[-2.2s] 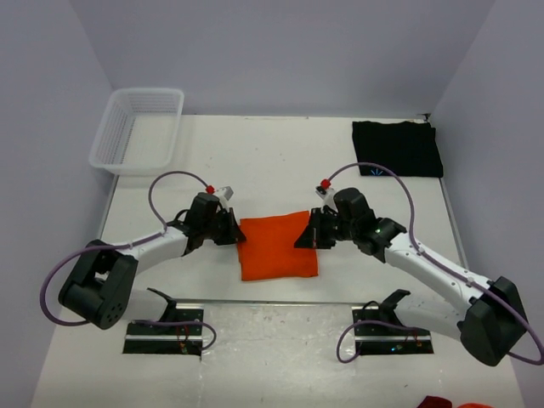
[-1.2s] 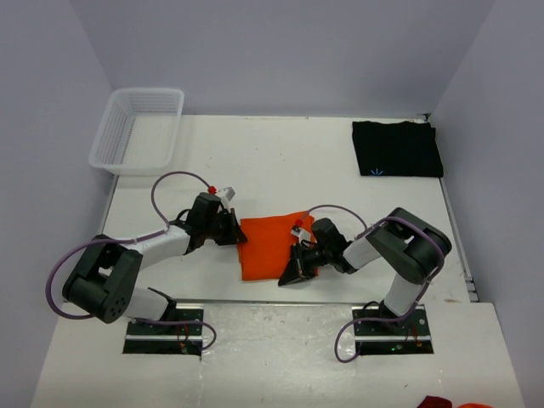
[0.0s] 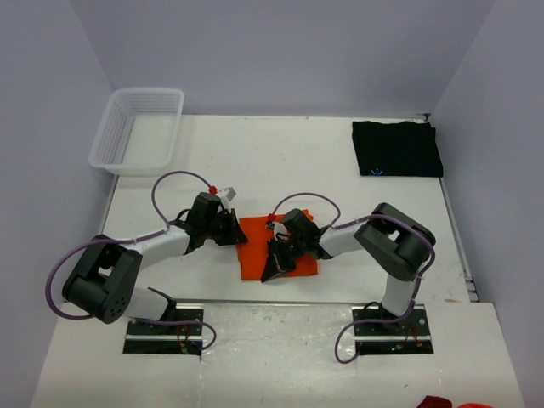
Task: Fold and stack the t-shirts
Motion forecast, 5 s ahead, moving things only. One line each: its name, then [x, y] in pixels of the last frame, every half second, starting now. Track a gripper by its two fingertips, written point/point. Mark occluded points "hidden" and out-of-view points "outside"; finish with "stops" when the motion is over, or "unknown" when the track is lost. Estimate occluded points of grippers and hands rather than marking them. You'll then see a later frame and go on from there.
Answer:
folded orange t-shirt: [277, 247] [277, 247] [277, 247] [280, 245] [283, 244] [275, 235] [275, 235] [275, 235] [273, 236] [272, 237] [283, 224]
robot's left gripper: [247, 240]/[247, 240] [241, 228]/[241, 228] [258, 212]/[258, 212] [263, 239]/[263, 239] [264, 244]/[264, 244] [257, 230]/[257, 230] [256, 230]/[256, 230] [256, 230]/[256, 230] [254, 232]/[254, 232] stops
robot's right gripper: [263, 280]/[263, 280] [262, 248]/[268, 246] [291, 238]/[317, 239] [296, 242]/[321, 245] [294, 240]/[318, 245] [299, 241]/[323, 247] [296, 236]/[319, 244] [295, 230]/[318, 239] [271, 226]/[290, 236] [288, 238]/[288, 238] [303, 224]/[304, 224]

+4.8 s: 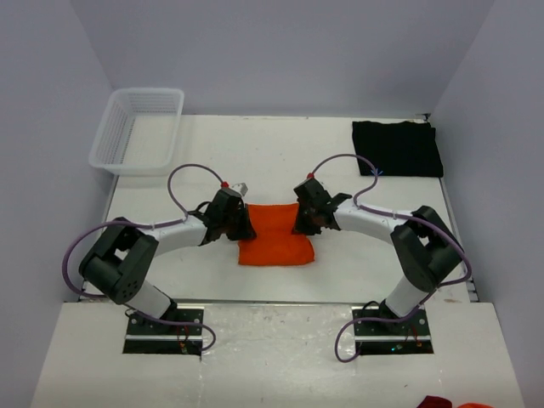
folded orange t-shirt: [275, 235] [298, 204] [322, 173] [346, 154] [368, 143] [375, 142] [382, 140] [385, 141] [387, 142] [389, 143] [392, 145]
robot's left gripper: [255, 235]/[255, 235] [264, 240]/[264, 240] [266, 255]/[266, 255] [265, 259]/[265, 259] [265, 263]/[265, 263] stops
robot's right gripper: [296, 232]/[297, 232] [313, 202]/[314, 202] [337, 158]/[338, 158] [360, 131]/[361, 131] [377, 130]/[378, 130] [386, 129]/[387, 128] [392, 127]/[393, 127] [397, 128]/[397, 127] [399, 136]/[400, 136] [403, 130]/[404, 130] [397, 128]/[420, 119]

